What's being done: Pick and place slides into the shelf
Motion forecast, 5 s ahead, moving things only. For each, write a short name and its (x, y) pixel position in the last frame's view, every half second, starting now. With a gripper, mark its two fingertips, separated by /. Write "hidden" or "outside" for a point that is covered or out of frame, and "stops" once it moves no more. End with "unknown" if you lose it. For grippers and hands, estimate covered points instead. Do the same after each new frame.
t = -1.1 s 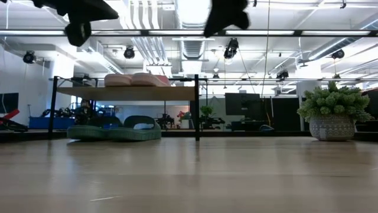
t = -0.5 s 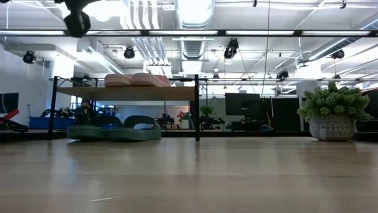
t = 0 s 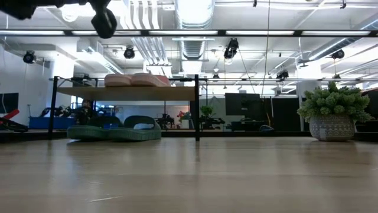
robot's left gripper: outside outside outside (109, 23)/(109, 23) (92, 32)/(92, 32) (95, 12)/(95, 12) (94, 14)/(94, 14) (89, 13)/(89, 12) (80, 18)/(80, 17) (81, 22)/(81, 22) (82, 23)/(82, 23)
robot's right gripper: outside outside outside outside outside outside outside outside outside outside (283, 2)/(283, 2)

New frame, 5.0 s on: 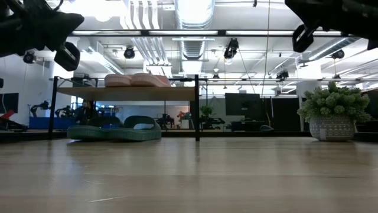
robot's left gripper: (82, 23)/(82, 23) (83, 25)/(83, 24) (84, 31)/(84, 31) (85, 32)/(85, 32) (85, 33)/(85, 32) (85, 37)/(85, 37) (86, 41)/(85, 41) stops
robot's right gripper: (283, 2)/(283, 2) (289, 7)/(289, 7) (306, 3)/(306, 3) (302, 18)/(302, 18) (300, 24)/(300, 24) (300, 28)/(300, 28) (299, 53)/(299, 53) stops

